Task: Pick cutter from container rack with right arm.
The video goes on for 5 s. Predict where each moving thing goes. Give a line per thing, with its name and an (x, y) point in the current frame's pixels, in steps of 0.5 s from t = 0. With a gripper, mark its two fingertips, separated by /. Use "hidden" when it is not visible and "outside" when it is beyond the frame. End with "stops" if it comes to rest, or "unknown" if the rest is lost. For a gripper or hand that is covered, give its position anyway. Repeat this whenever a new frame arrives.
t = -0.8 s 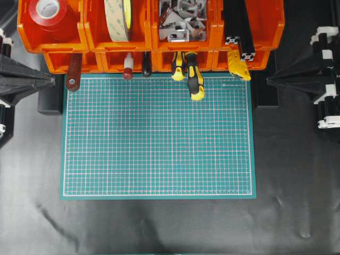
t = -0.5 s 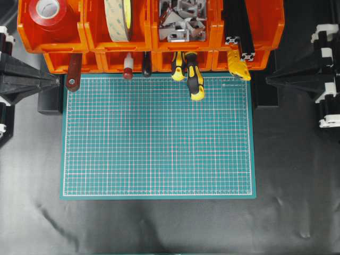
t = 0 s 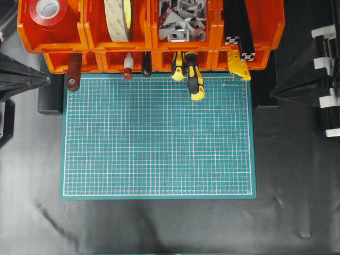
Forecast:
yellow cutter knife: (235, 56) (235, 56) (235, 56) (235, 56) (235, 56) (235, 56) (235, 58) (236, 66) (235, 119) (201, 168) (158, 165)
robot's left gripper: (36, 81)/(36, 86) (35, 89)/(34, 94) (33, 88)/(32, 93) (33, 88)/(32, 92) (33, 88)/(33, 92) (32, 88)/(32, 92) (31, 88)/(31, 92) (28, 87)/(27, 92) (19, 85)/(18, 90) (11, 83)/(10, 88) (5, 82)/(5, 87)
robot's right gripper: (271, 101)/(270, 94) (257, 97)/(257, 90) (247, 118)/(249, 95) (236, 119)/(240, 84) (228, 105)/(232, 71) (226, 104)/(229, 71) (227, 98)/(229, 80) (228, 106)/(231, 91) (236, 163)/(238, 148) (211, 233)/(208, 221) (166, 202)/(158, 192)

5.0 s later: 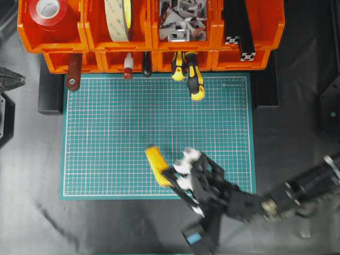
yellow cutter knife: (158, 166) (148, 131) (155, 134) (160, 137) stops
robot's left gripper: (5, 82)/(5, 87) (1, 80)/(1, 85) outside outside (0, 86)/outside outside outside stops
robot's right gripper: (167, 203)/(159, 193) (154, 166)/(147, 155) (162, 171)/(155, 160) (174, 184)/(158, 157) (178, 194)/(169, 158) (230, 188)/(220, 143) (281, 162)/(267, 115) (281, 158)/(268, 113) (291, 134)/(281, 90) (295, 128)/(286, 84) (295, 128)/(286, 84)

